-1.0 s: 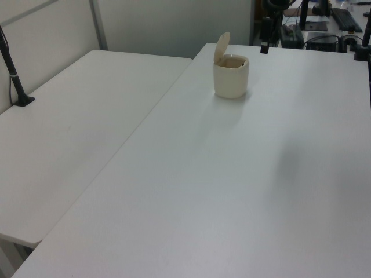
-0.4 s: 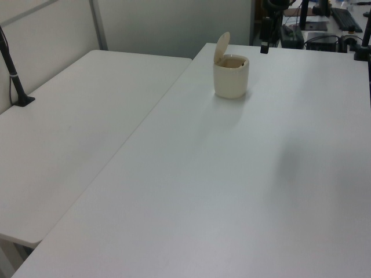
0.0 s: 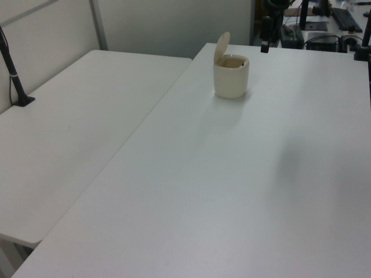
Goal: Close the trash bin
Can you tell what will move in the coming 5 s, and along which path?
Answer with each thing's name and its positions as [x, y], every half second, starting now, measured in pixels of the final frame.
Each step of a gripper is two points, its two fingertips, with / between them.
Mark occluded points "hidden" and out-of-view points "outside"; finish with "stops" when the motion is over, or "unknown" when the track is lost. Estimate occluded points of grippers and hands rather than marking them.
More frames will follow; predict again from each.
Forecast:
cream trash bin lid: [222, 47] [222, 47] [222, 47] [222, 47] [222, 47] [222, 47] [223, 47] [227, 50] [230, 56] [231, 61] [231, 62]
gripper: [273, 43]/[265, 52] [262, 32]/[252, 40] [242, 18]/[229, 24] [220, 19]/[219, 19] [221, 25]/[221, 25] [220, 34]/[220, 34] [221, 36]/[221, 36] [227, 44]/[226, 44] [232, 52]/[232, 52] [233, 62]/[233, 62] [235, 61]/[235, 61]

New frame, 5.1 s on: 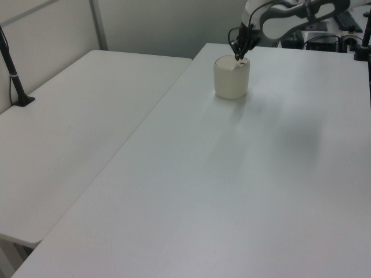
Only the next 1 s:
gripper: [240, 57]/[237, 58] [261, 38]/[242, 44] [279, 38]/[259, 46]

